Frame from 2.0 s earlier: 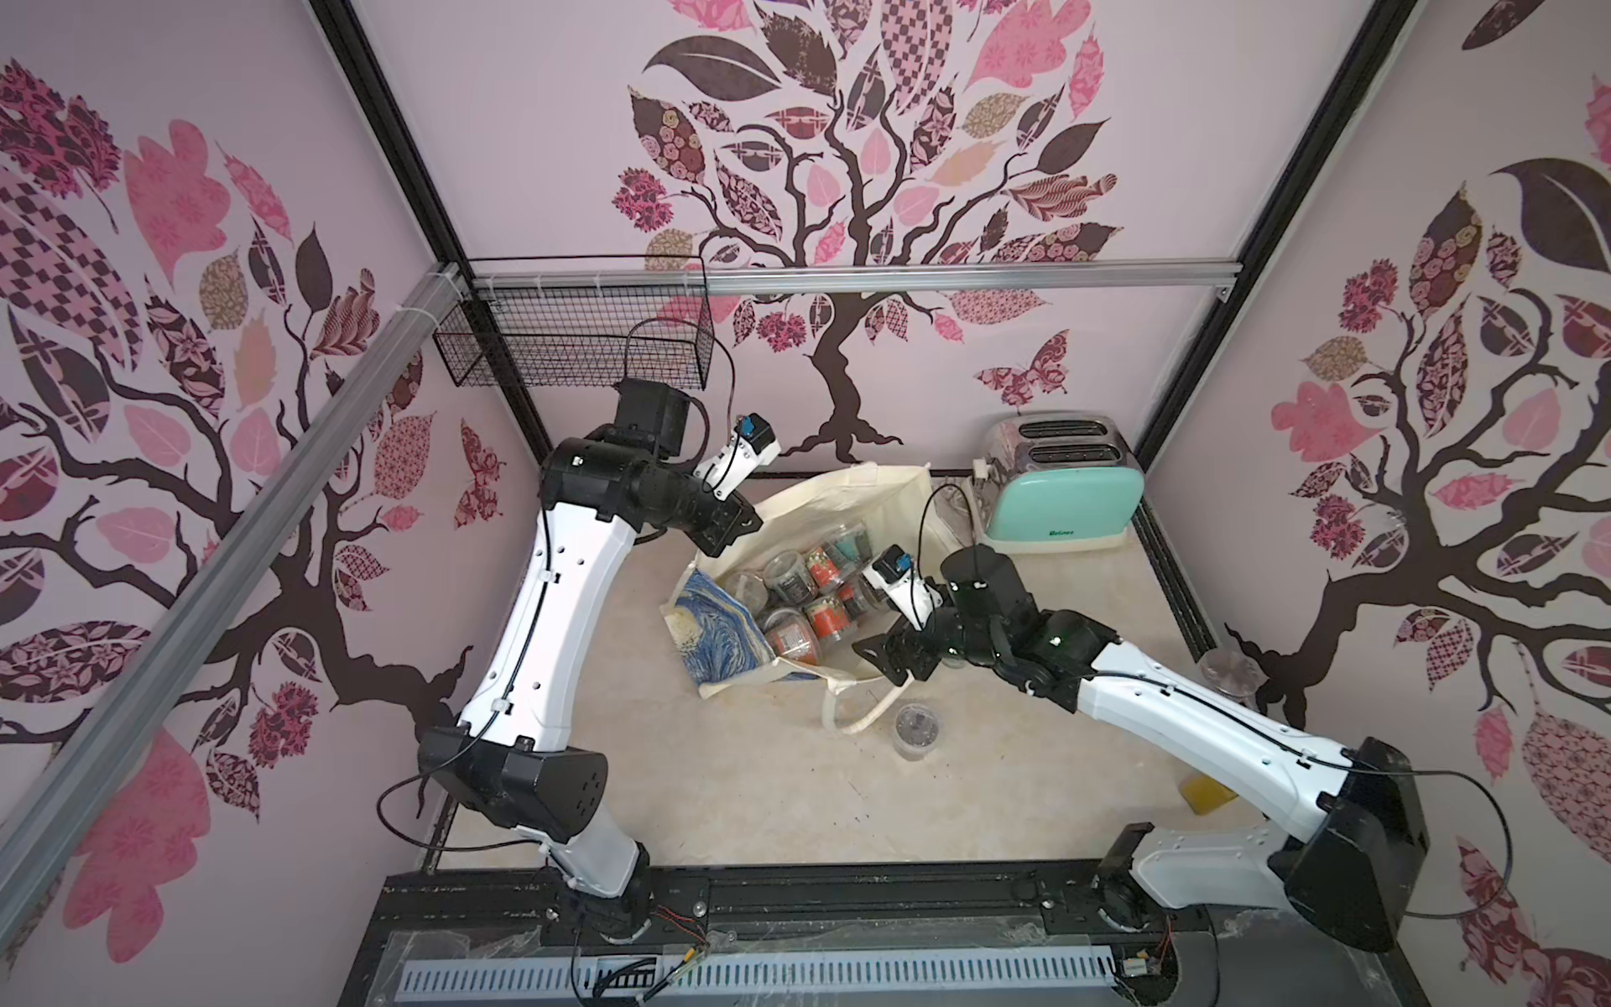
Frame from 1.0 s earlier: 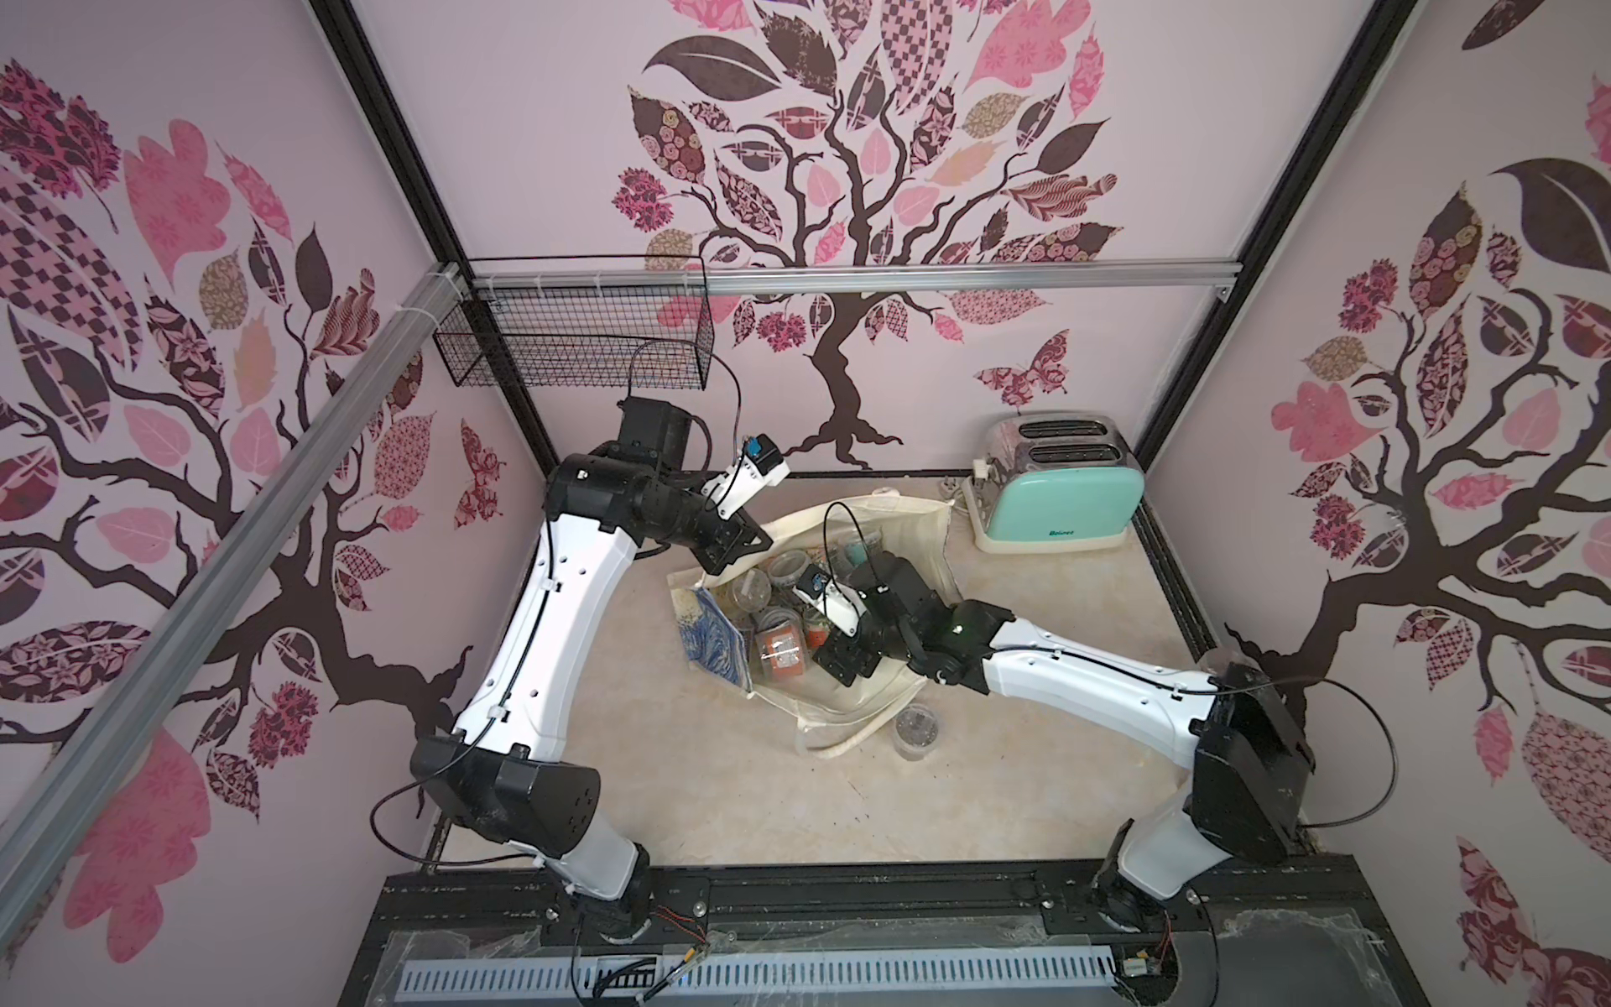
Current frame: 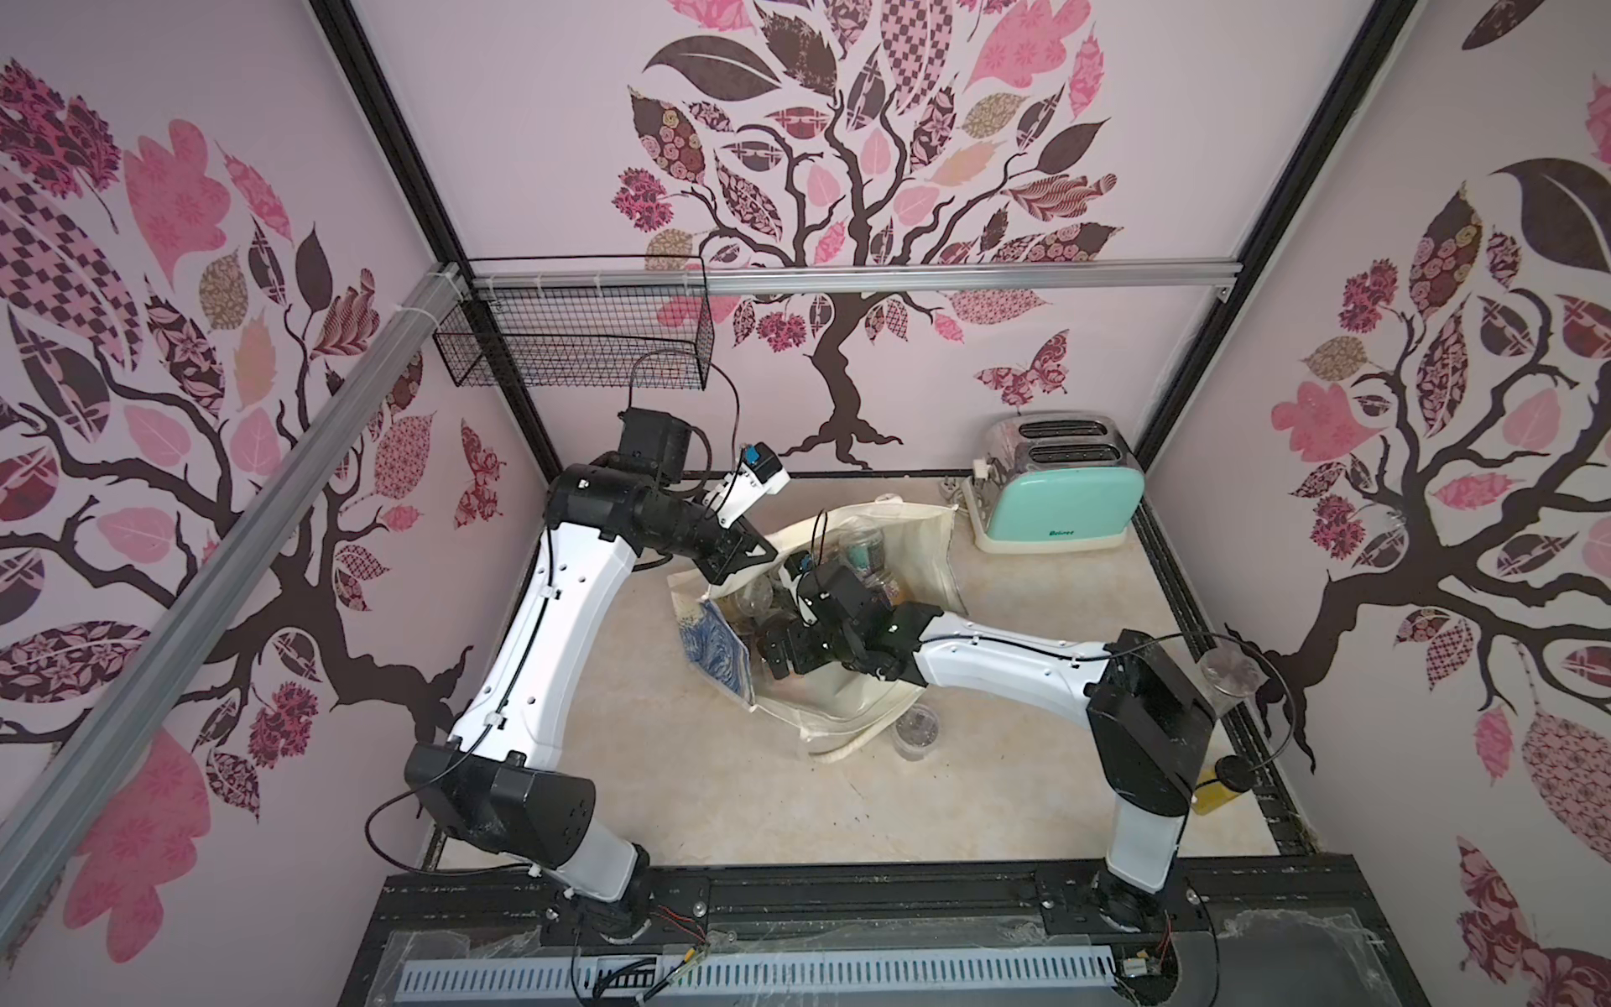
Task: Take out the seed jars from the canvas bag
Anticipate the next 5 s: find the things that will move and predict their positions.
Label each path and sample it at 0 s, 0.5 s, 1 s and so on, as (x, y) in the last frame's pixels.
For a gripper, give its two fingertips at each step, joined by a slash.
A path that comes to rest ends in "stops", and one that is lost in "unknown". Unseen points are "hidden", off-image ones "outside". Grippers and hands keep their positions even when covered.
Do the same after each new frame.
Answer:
robot's right gripper: (759, 648)/(811, 625) (747, 659)/(800, 633) (751, 657)/(805, 631) (766, 645)/(813, 626) (762, 641)/(818, 617) (769, 646)/(821, 624) (763, 650)/(812, 630) (778, 645)/(817, 632) (797, 612)/(838, 601) (872, 570)/(916, 563) (1004, 537)/(1054, 537)

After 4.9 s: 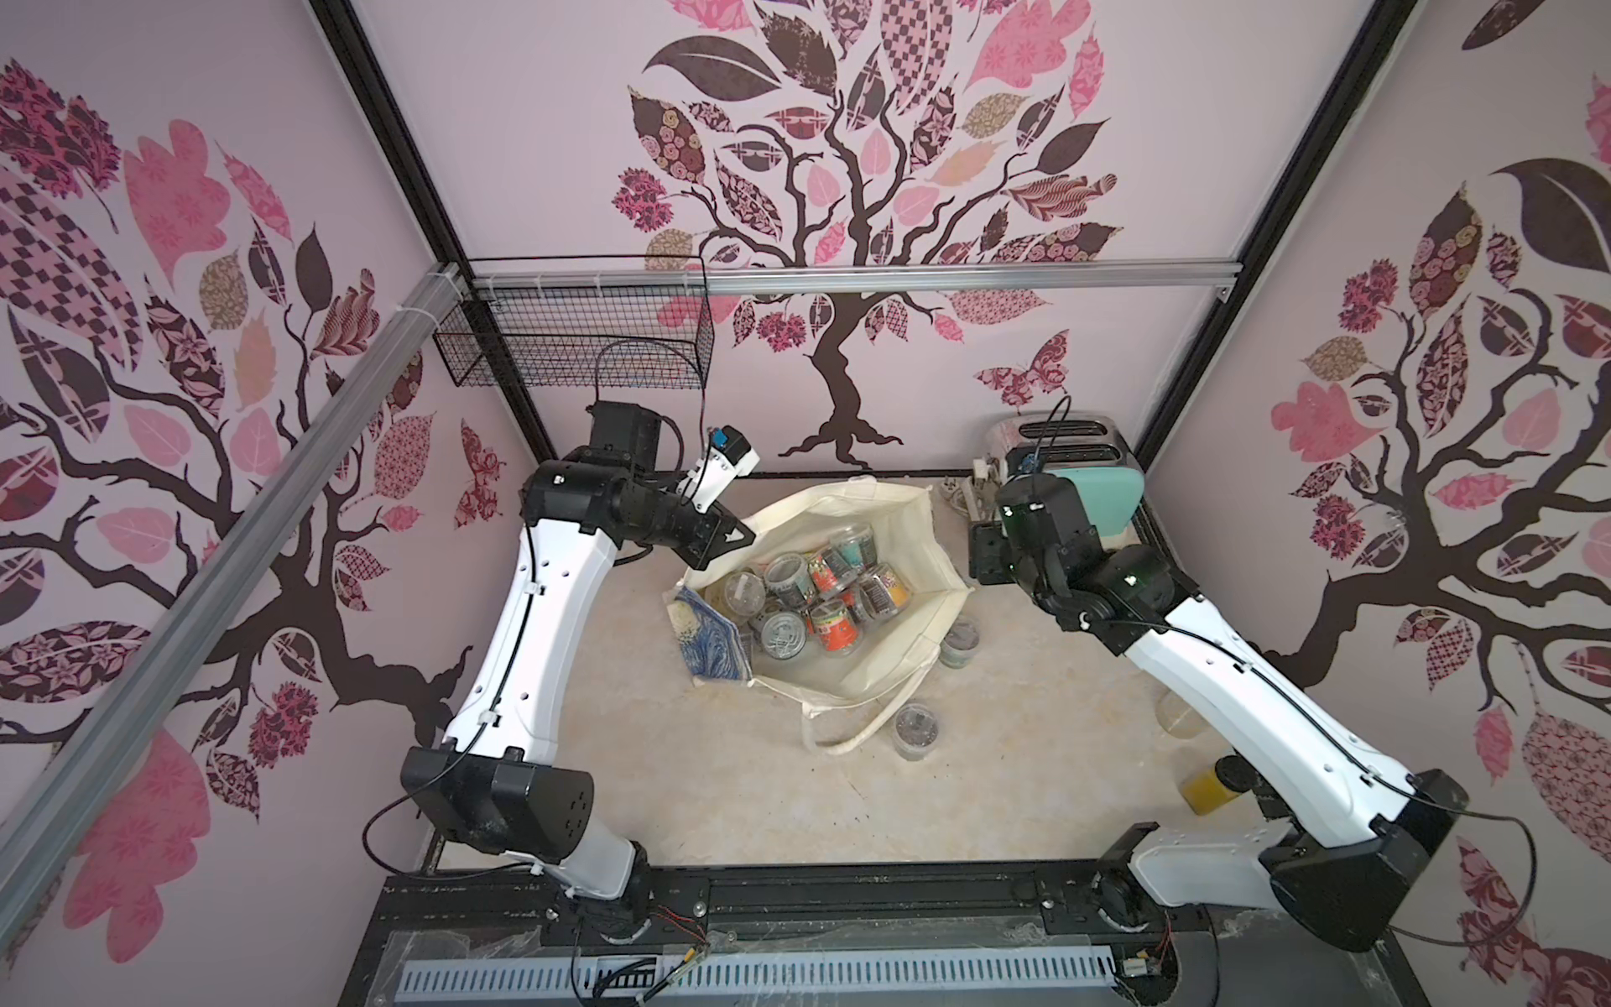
robot's right gripper: (974, 533)/(1024, 529) (1026, 611)/(1074, 615) (1051, 644)/(1098, 649) (1054, 661)/(1107, 664) (1046, 649)/(1092, 653) (1076, 655)/(1120, 651) (1063, 662)/(1110, 652) (1035, 657)/(1090, 646) (1009, 580)/(1072, 587) (905, 576)/(950, 558) (858, 608)/(900, 580)

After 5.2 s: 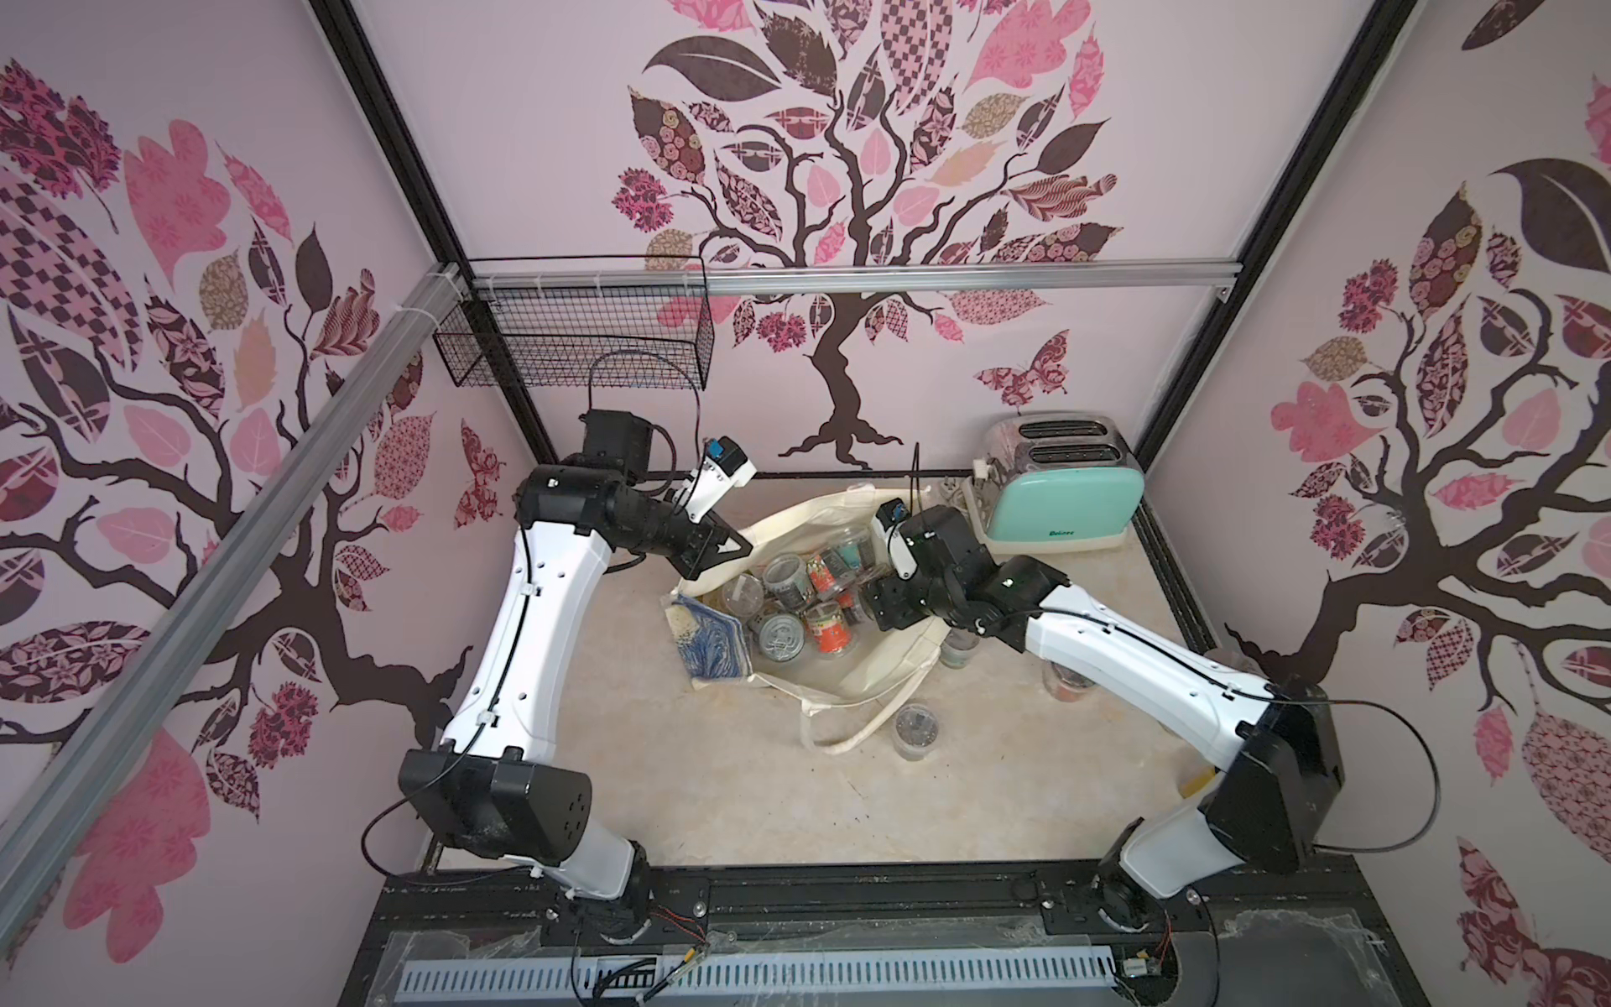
robot's left gripper: (742, 545)/(745, 548) (742, 547)/(745, 549) (743, 546)/(745, 549) (751, 554)/(753, 556) (764, 570)/(767, 572) (772, 574)/(775, 576) (779, 578)/(781, 580) (778, 578)/(780, 580) (774, 575)/(776, 577) (745, 544)/(748, 545) (752, 548)/(755, 549)
robot's right gripper: (863, 597)/(908, 575) (857, 589)/(902, 570) (848, 574)/(902, 565) (860, 587)/(919, 609) (863, 587)/(914, 621) (864, 590)/(911, 628) (876, 577)/(916, 620) (877, 554)/(911, 594) (865, 548)/(902, 582) (841, 507)/(883, 534) (871, 525)/(925, 554)

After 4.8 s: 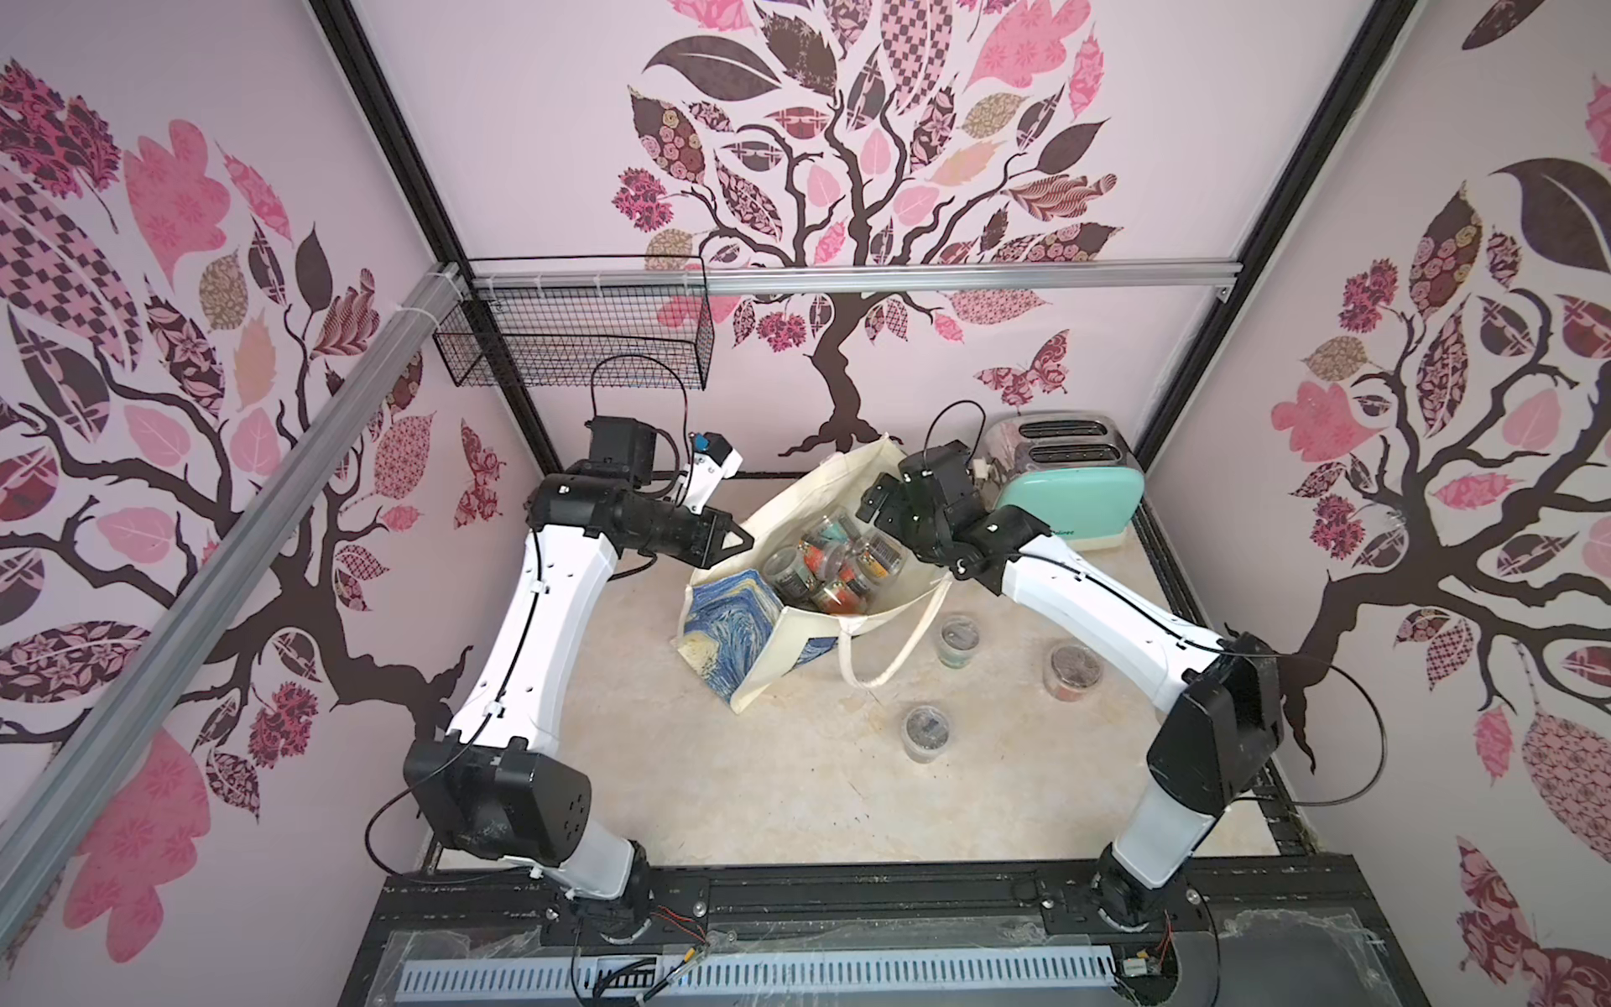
robot's left gripper: (745, 542)/(748, 543) (759, 561)/(761, 563) (746, 512)/(767, 524) (774, 452)/(809, 479) (807, 473)/(819, 486) (806, 469)/(808, 471) (789, 458)/(792, 459) (791, 461)/(794, 462) stops
robot's right gripper: (865, 497)/(916, 528) (868, 536)/(920, 565) (847, 529)/(895, 558) (843, 525)/(891, 552) (846, 529)/(896, 556) (845, 538)/(900, 561) (847, 546)/(903, 569) (838, 543)/(894, 567) (832, 541)/(882, 563) (812, 539)/(855, 551) (816, 529)/(850, 540)

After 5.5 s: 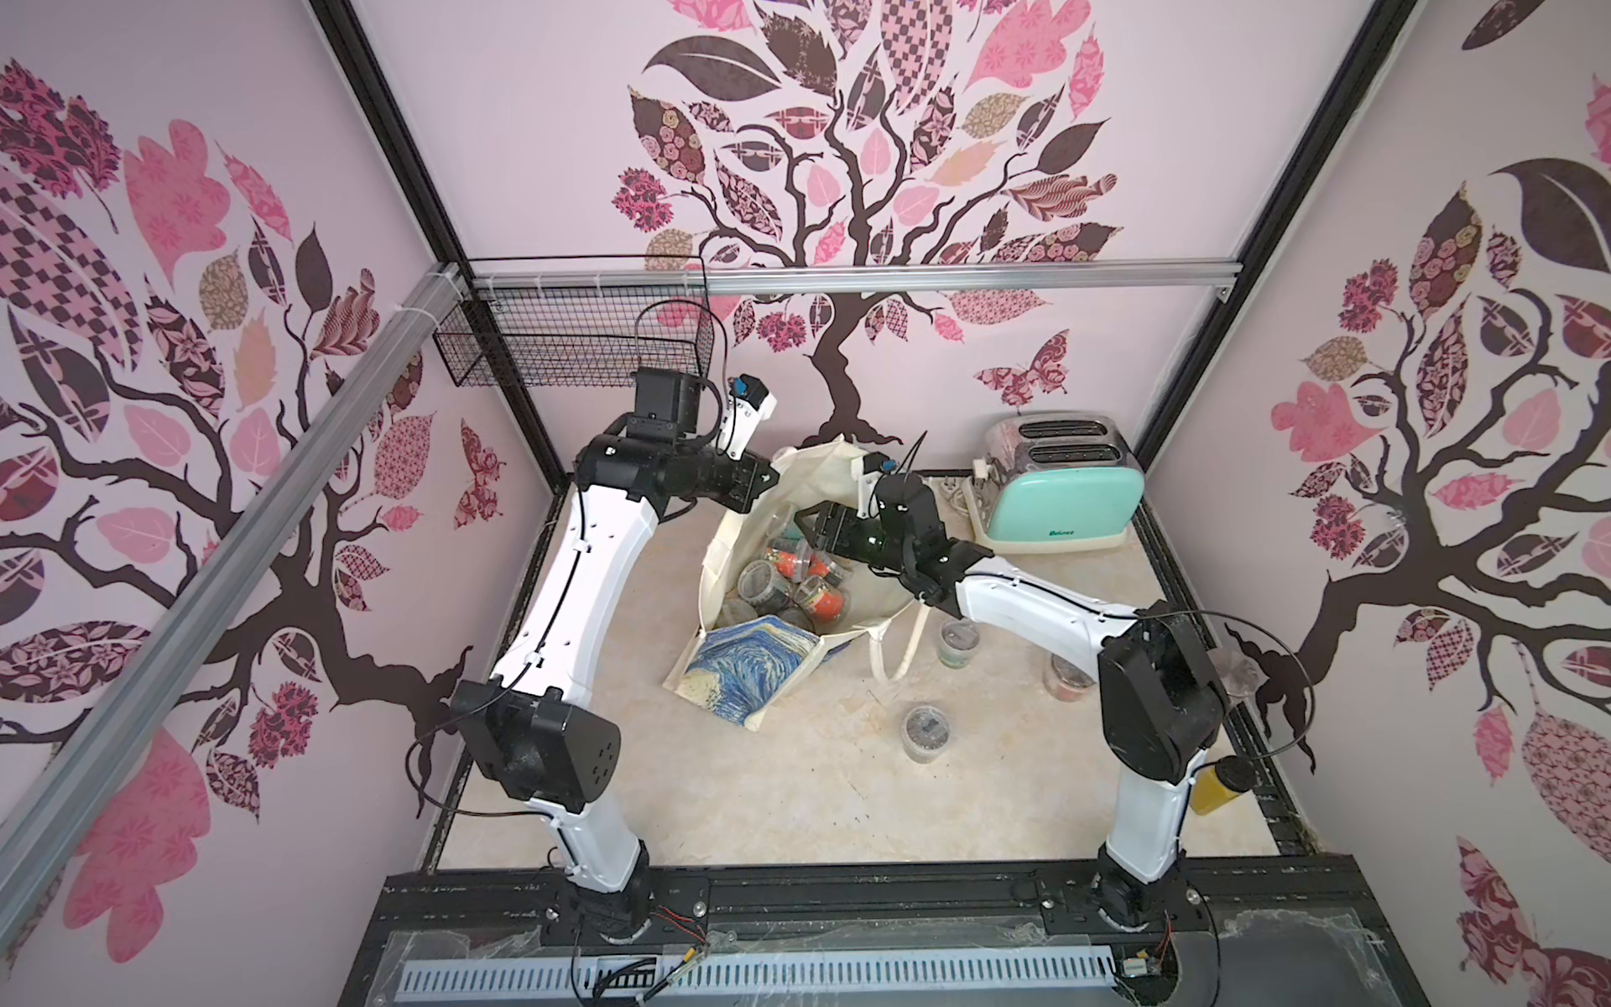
cream canvas bag with blue print: (798, 584) (801, 597) (808, 607) (803, 629) (787, 631) (783, 635) (788, 638) (795, 628) (803, 610) stops
robot's left gripper: (770, 475)/(773, 476) (768, 491)/(770, 492) (776, 491)/(778, 492) (788, 497)/(790, 498) (788, 492)/(795, 497) (708, 493)/(751, 532) (615, 550)/(679, 587) (632, 606)/(660, 618) (665, 549)/(668, 551) (691, 522)/(694, 524) (702, 521)/(704, 523)
robot's right gripper: (797, 515)/(827, 524) (815, 530)/(855, 524) (886, 508)/(947, 482) (883, 567)/(925, 534) (889, 576)/(891, 575) (902, 594)/(904, 594) (912, 590)/(914, 589) (912, 586)/(914, 586) (886, 585)/(920, 579) (887, 592)/(915, 547) (834, 627)/(835, 572)

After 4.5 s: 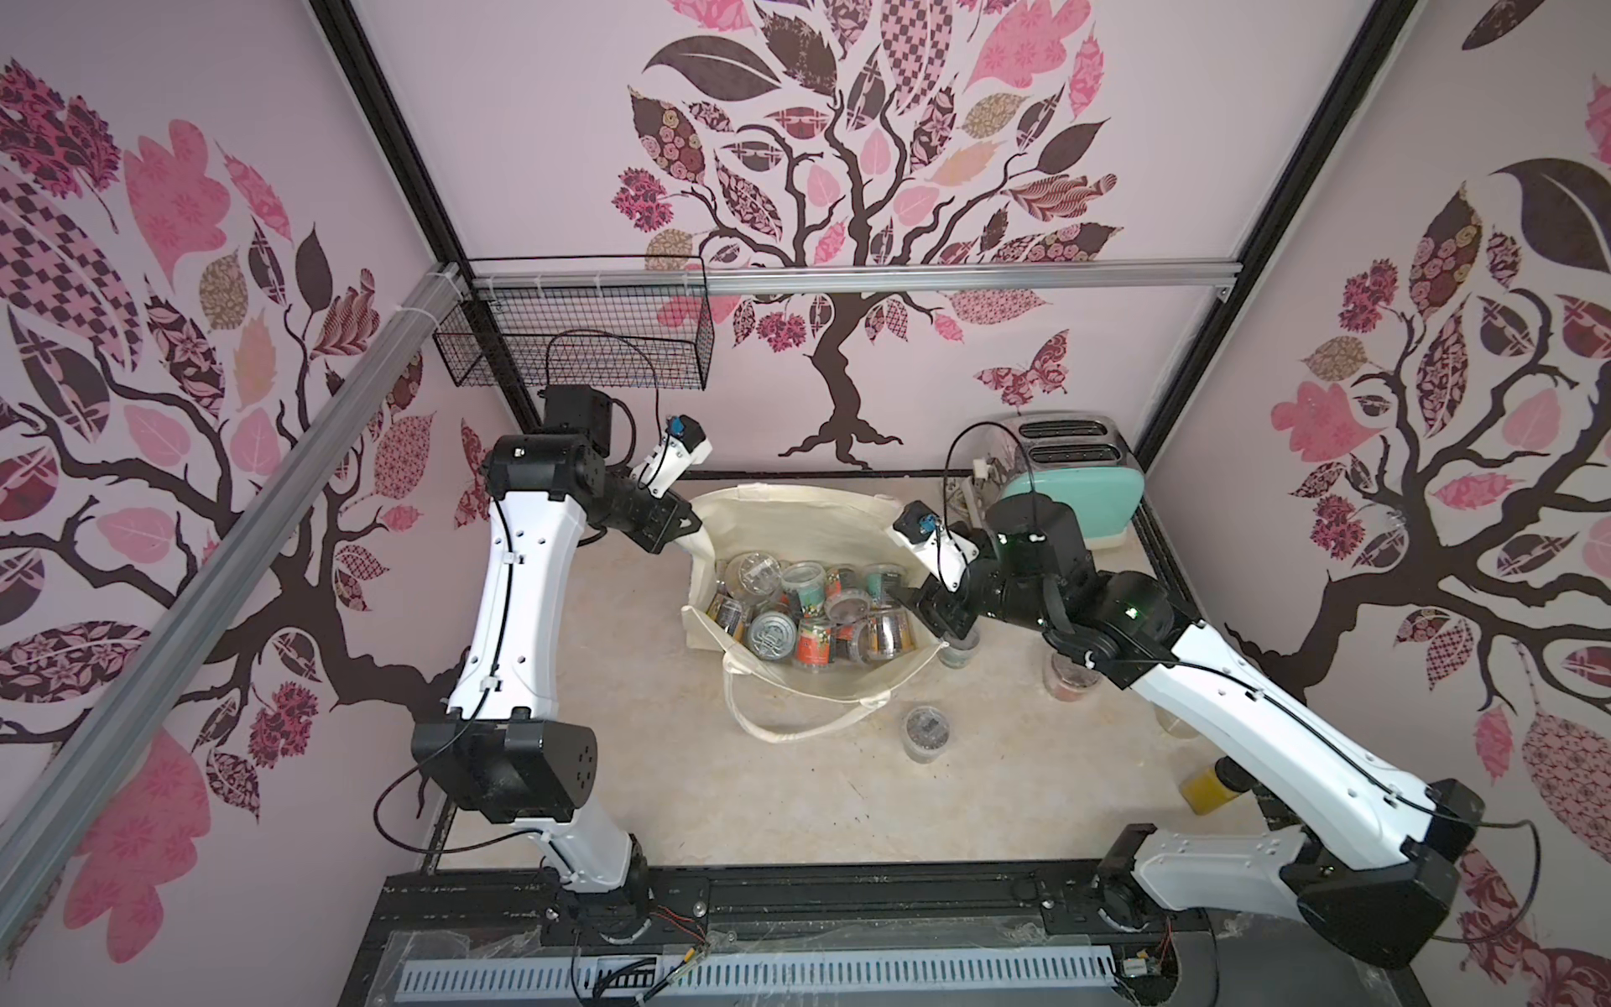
robot's right gripper: (887, 592)/(915, 547) (834, 627)/(835, 572) (846, 643)/(836, 584) (824, 630)/(816, 574) (812, 609)/(810, 569) (813, 606)/(811, 574) (812, 604)/(812, 584) (814, 601)/(813, 590) (818, 598)/(817, 588) (820, 576)/(821, 565) (810, 564)/(811, 552)

